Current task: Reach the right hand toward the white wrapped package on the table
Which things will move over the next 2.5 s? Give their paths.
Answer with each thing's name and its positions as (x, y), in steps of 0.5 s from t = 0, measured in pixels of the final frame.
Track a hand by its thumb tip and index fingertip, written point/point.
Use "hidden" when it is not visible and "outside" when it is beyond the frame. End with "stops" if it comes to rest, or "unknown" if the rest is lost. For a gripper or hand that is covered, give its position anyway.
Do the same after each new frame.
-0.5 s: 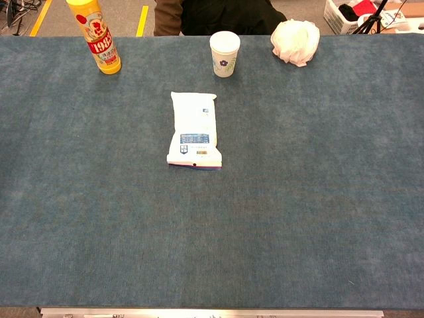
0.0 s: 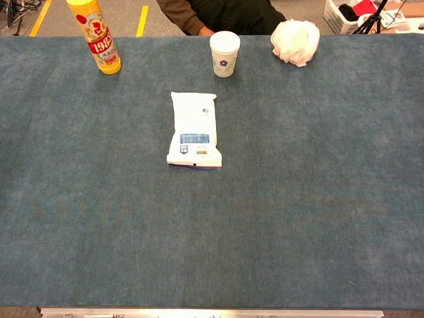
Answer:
right robot hand: outside (372, 121)/(367, 39) (348, 111)/(303, 70) (337, 121)/(288, 79) (311, 131)/(257, 94) (297, 138)/(241, 103)

